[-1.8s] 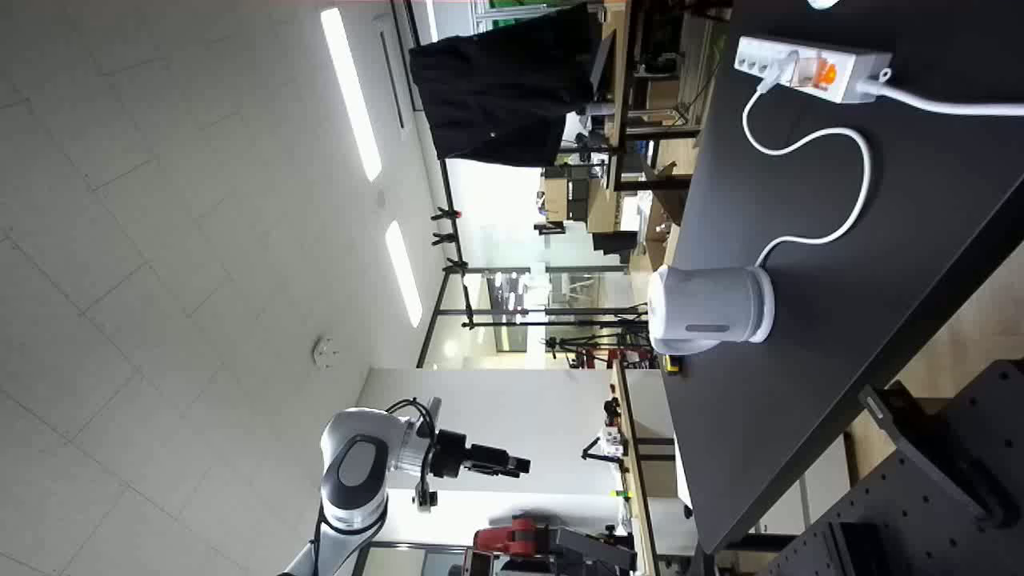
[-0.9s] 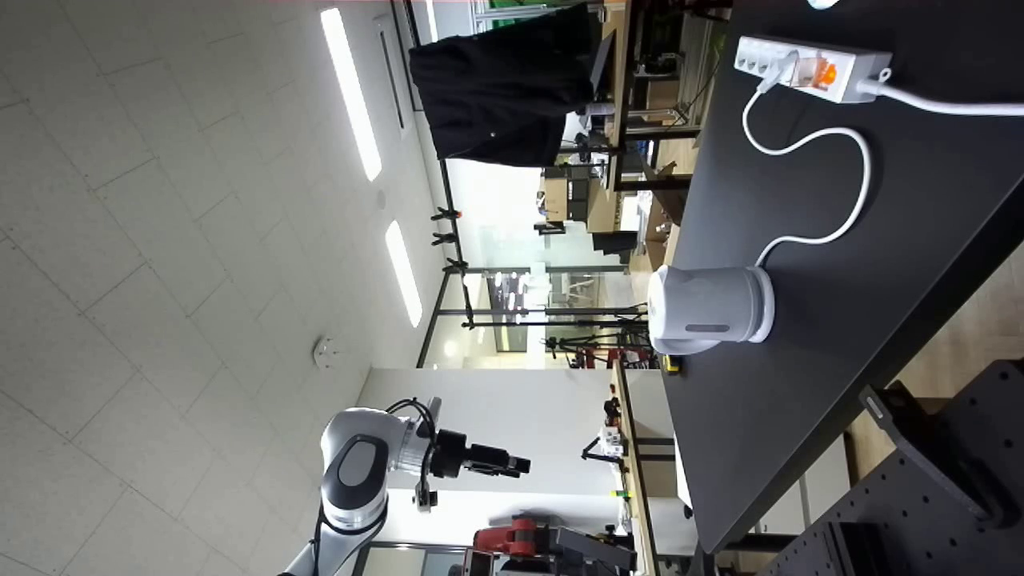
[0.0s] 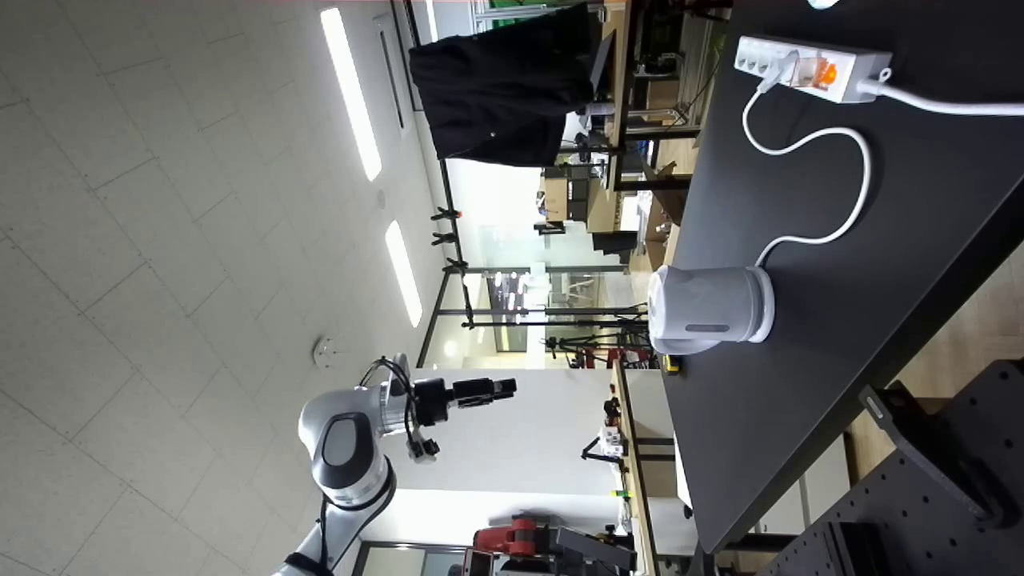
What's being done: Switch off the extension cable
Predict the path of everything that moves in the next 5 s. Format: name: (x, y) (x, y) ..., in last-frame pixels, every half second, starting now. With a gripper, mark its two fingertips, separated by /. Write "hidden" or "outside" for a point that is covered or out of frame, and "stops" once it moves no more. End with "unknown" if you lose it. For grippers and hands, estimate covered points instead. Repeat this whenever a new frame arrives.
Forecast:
gripper: (514, 385)/(512, 392) (510, 340)/(510, 343) (510, 340)/(510, 343) (537, 287)/(537, 287) (604, 205)/(604, 205) (600, 207)/(600, 207) (611, 145)/(611, 145) (709, 78)/(709, 78) (772, 73)/(772, 72) (783, 57)/(783, 56) (792, 61)/(792, 61)

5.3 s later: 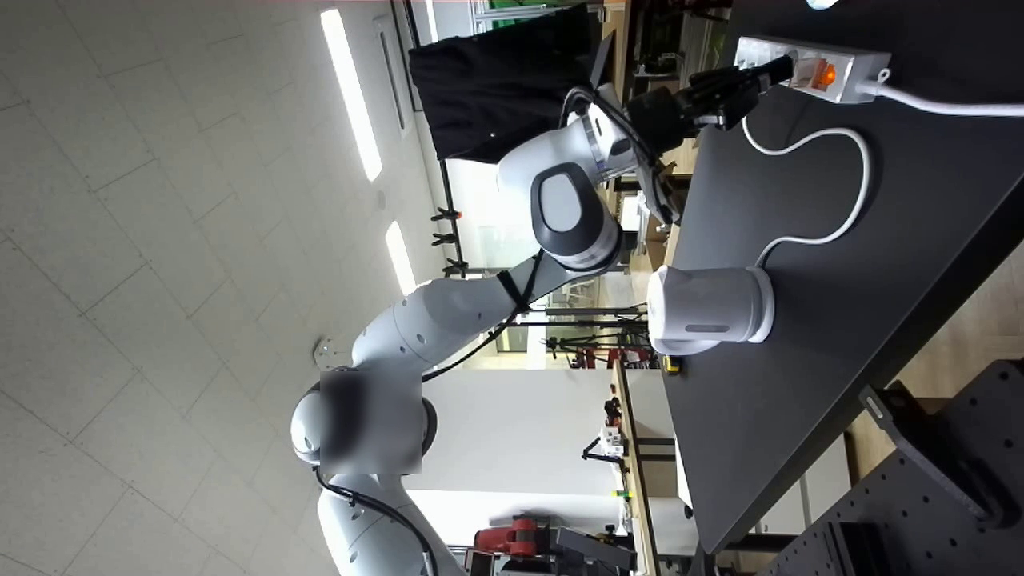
gripper: (792, 61)/(791, 61) (795, 67)/(794, 66) (813, 72)/(813, 71) (823, 66)/(823, 66) (830, 62)/(830, 62) (829, 61)/(829, 61) (829, 63)/(829, 62) (826, 67)/(825, 67) (822, 73)/(821, 73) (834, 67)/(833, 67) (835, 66)/(834, 66)

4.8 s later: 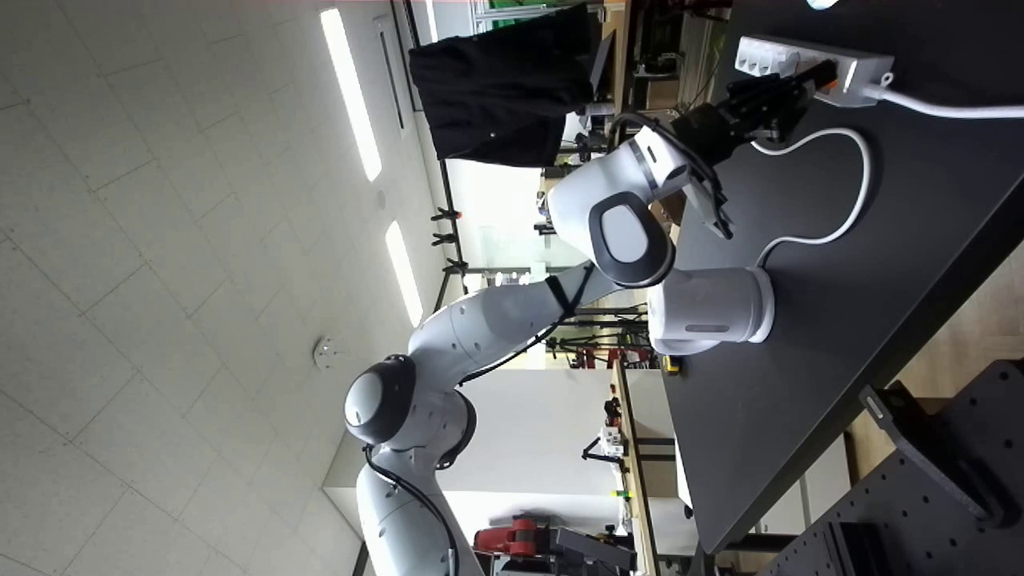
gripper: (835, 66)/(835, 65) (834, 70)/(834, 70) (846, 79)/(845, 79) (848, 79)/(847, 78) (831, 89)/(831, 89) (833, 91)/(832, 91) (832, 95)/(832, 95) (829, 102)/(829, 101) (835, 102)/(835, 102) (831, 95)/(831, 95) (841, 86)/(841, 85)

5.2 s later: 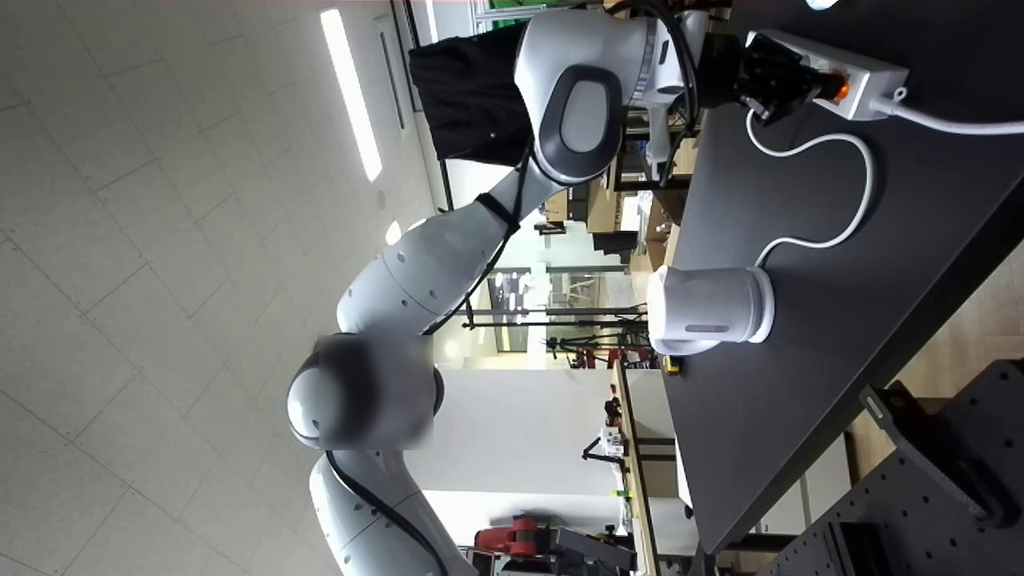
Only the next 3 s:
gripper: (845, 82)/(845, 82) (846, 81)/(846, 81) (844, 72)/(844, 72) (842, 76)/(841, 75) (833, 98)/(833, 98) (747, 112)/(746, 111) (646, 146)/(641, 138)

